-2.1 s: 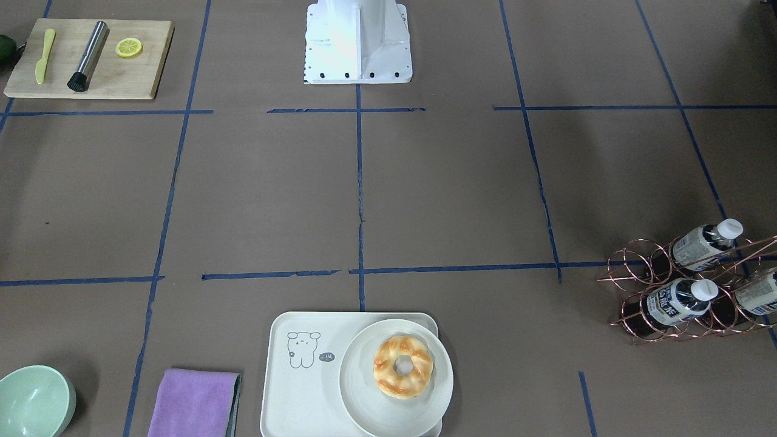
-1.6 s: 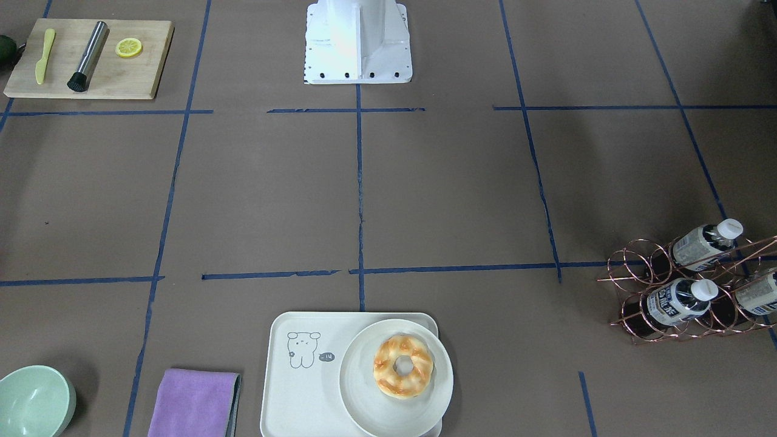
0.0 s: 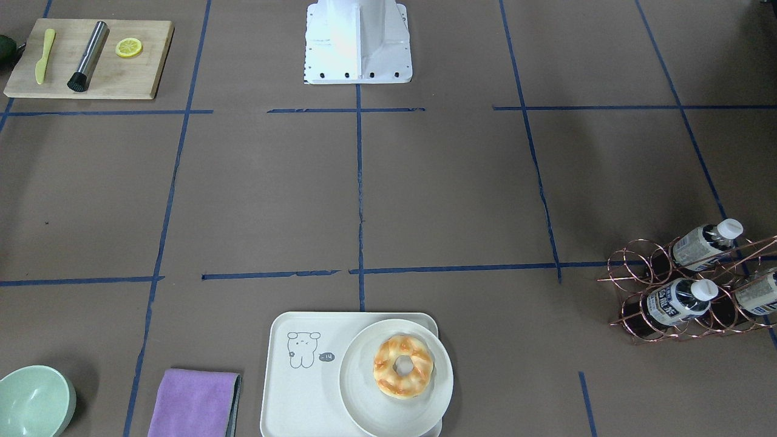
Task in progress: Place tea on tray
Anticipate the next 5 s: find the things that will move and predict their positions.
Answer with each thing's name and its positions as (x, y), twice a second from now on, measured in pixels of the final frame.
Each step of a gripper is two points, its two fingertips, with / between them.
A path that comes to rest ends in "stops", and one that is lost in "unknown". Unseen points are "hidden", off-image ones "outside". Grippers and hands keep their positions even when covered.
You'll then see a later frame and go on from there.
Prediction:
robot's left gripper: outside outside outside outside/(747, 147) outside/(730, 179) (772, 211)/(723, 211) (760, 220)/(711, 218) (746, 231)/(700, 229) (741, 235)/(703, 233) stops

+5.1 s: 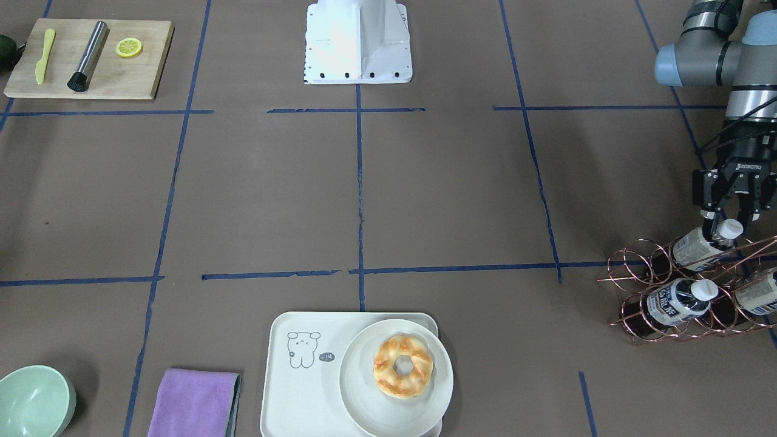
tea bottle with white cap: (694, 249) (694, 249) (693, 249) (702, 249) (710, 248) (720, 241) (732, 213) (740, 186) (723, 157) (639, 146) (556, 134)
robot's left gripper: (738, 235)/(708, 234) (737, 236)/(708, 234) (732, 237)/(714, 236) (737, 237)/(719, 236) (754, 235)/(735, 234) (768, 228)/(749, 227) outside outside outside (702, 94)/(681, 92) (564, 85)/(543, 84)

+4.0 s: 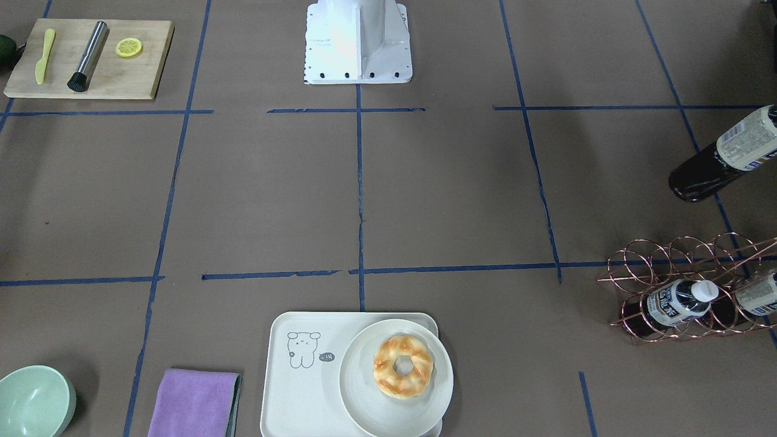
tea bottle with white cap: (726, 158) (643, 146) (559, 135) (476, 123) (431, 147) (392, 177) (363, 199) (358, 200) stops
robot's left gripper: outside (707, 95)/(686, 93) (570, 86)/(548, 84) (465, 103)/(444, 103) (409, 140)/(388, 139) (381, 168)/(361, 167) (375, 179)/(356, 178) (367, 181)/(348, 180) (370, 180)/(345, 179) (380, 157)/(326, 151) (427, 156)/(370, 148)

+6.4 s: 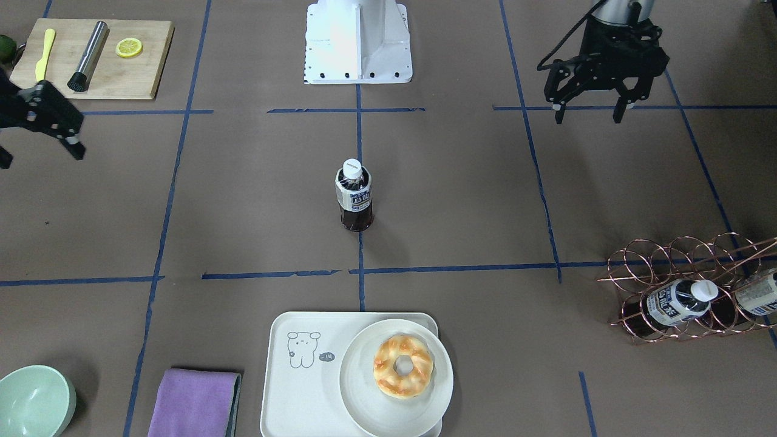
tea bottle with white cap: (354, 198) (354, 198) (354, 198) (354, 198) (354, 198) (354, 198) (353, 201) (338, 221) (312, 273) (300, 340) (299, 350)
robot's left gripper: (654, 115)/(600, 116) (722, 104)/(666, 103) (764, 110)/(709, 105) (768, 118)/(714, 112) stops
robot's right gripper: (170, 139)/(100, 143) (304, 130)/(242, 131) (361, 150)/(304, 149) (379, 169)/(326, 168) (375, 172)/(329, 171) (366, 175)/(335, 174) (360, 176)/(341, 176) (353, 187)/(333, 186) (313, 241)/(290, 241) (296, 329)/(272, 329) (280, 366)/(256, 366)

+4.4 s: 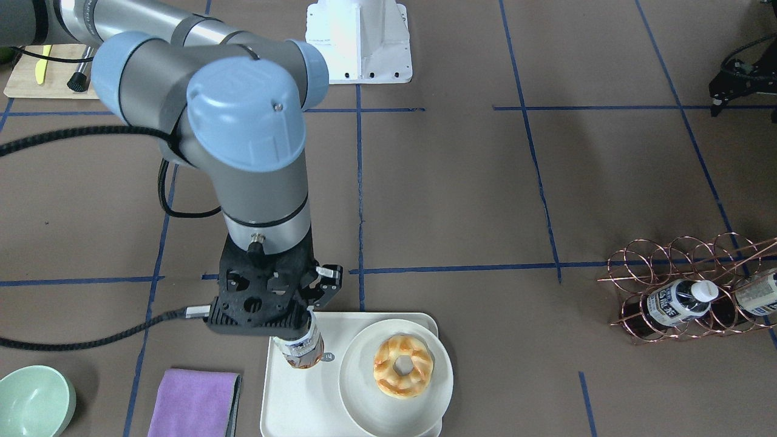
tea bottle with white cap: (300, 339) (299, 348) (298, 358) (297, 367) stops
robot's left gripper: (769, 120)/(714, 113) (771, 119)/(715, 113) (771, 119)/(716, 113) (772, 119)/(717, 113) (772, 119)/(717, 113) (772, 119)/(717, 113) (775, 119)/(720, 113) outside/(763, 117) outside stops
robot's right gripper: (302, 316)/(278, 315) (281, 364)/(257, 363) (285, 367)/(261, 367) (297, 358)/(273, 358) (300, 357)/(270, 357) (321, 349)/(255, 353) (295, 280)/(227, 285) (177, 182)/(109, 191) (73, 159)/(1, 172) outside outside

